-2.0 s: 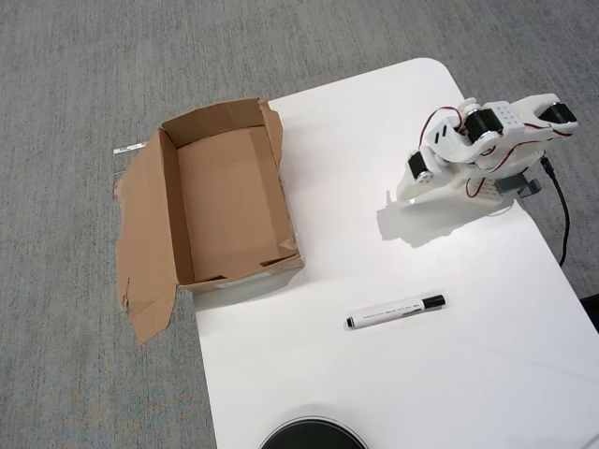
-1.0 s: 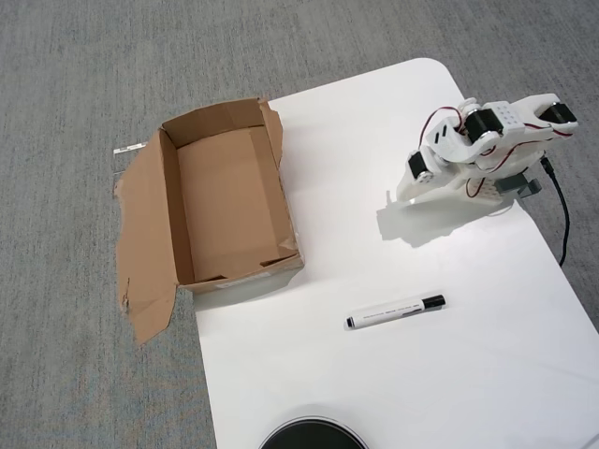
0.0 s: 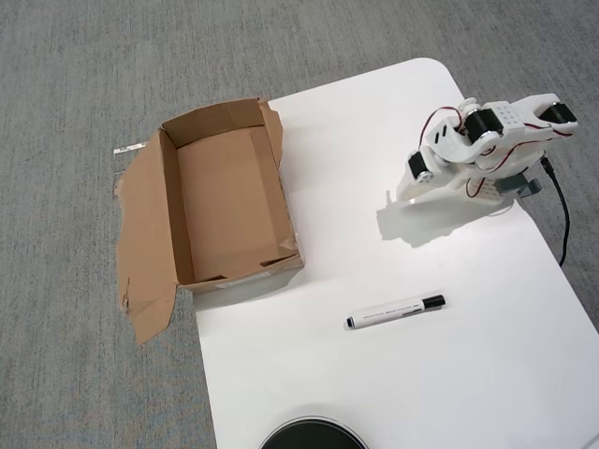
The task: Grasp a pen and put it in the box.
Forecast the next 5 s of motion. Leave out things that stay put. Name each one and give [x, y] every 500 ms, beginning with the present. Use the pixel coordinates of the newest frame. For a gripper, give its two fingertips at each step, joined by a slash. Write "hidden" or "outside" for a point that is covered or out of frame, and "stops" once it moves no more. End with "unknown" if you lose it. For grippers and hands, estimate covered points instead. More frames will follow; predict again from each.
gripper: [400, 198]/[400, 198] [400, 198]/[400, 198] [400, 198]/[400, 198] [400, 198]/[400, 198] [400, 198]/[400, 198] [400, 198]/[400, 198] [401, 190]/[401, 190] [386, 176]/[386, 176] [363, 175]/[363, 175] [355, 206]/[354, 206] [365, 222]/[363, 223]

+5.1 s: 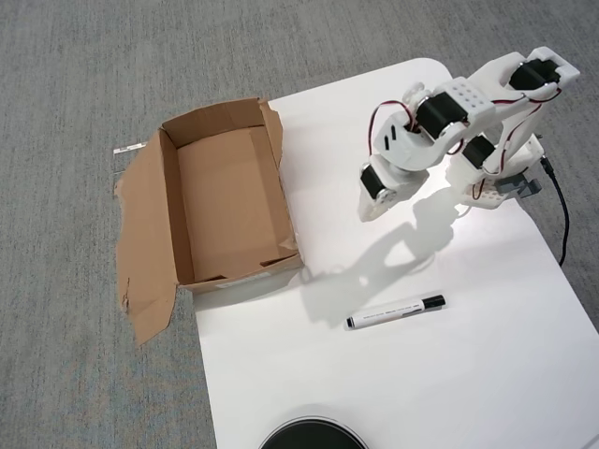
gripper: [365, 222]/[364, 223] [365, 226]/[364, 226] [366, 232]/[365, 231] [394, 266]/[393, 264] [416, 293]/[407, 277] [408, 334]/[399, 319] [403, 331]/[395, 316] [405, 328]/[398, 313] [405, 327]/[398, 312] [405, 328]/[398, 313] [404, 327]/[402, 323]

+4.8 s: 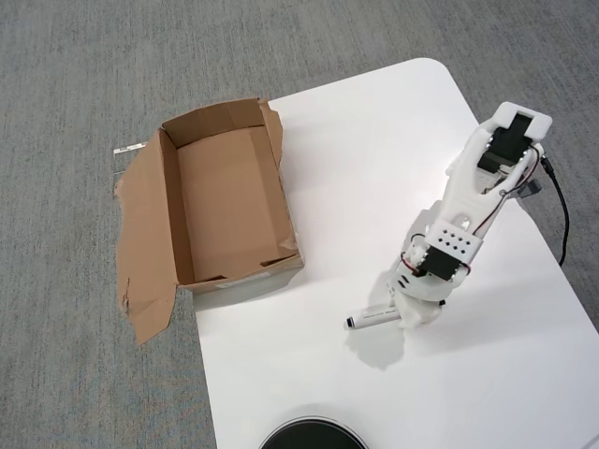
white marker pen with black cap: [396, 311] [400, 320] [401, 321] [401, 325] [374, 303] [315, 248] [278, 192] [265, 161] [246, 162] [224, 168] [212, 175]
gripper: [403, 326]/[398, 316] [404, 327]/[402, 323] [405, 328]/[403, 324] [404, 335]/[402, 331] [375, 314]/[374, 310] [320, 264]/[318, 261] [274, 192]/[273, 189] [266, 171]/[266, 167] [245, 160]/[244, 156] [224, 171]/[223, 167] [211, 178]/[211, 173]

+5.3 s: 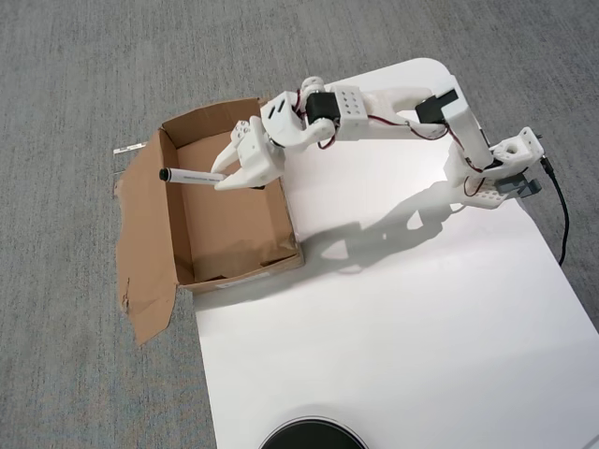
white marker pen with black cap: [212, 180] [224, 198] [241, 223] stops
gripper: [214, 186]/[213, 182] [224, 204]/[223, 200] [226, 207]/[224, 195] [231, 204]/[228, 192] [269, 173]/[263, 160] [286, 126]/[286, 126] [311, 90]/[311, 90] [355, 109]/[355, 109] [384, 142]/[384, 142] [392, 166]/[392, 166] [370, 183]/[370, 183]

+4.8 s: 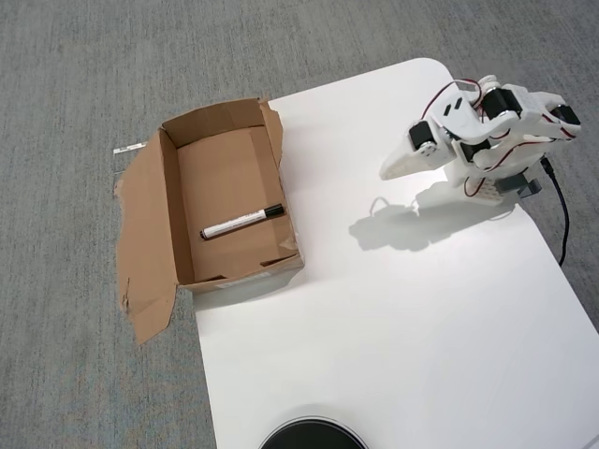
gripper: [379, 178]/[379, 177] [369, 200]/[369, 199] [382, 203]/[382, 203] [388, 203]/[388, 203] [402, 200]/[402, 200] stops

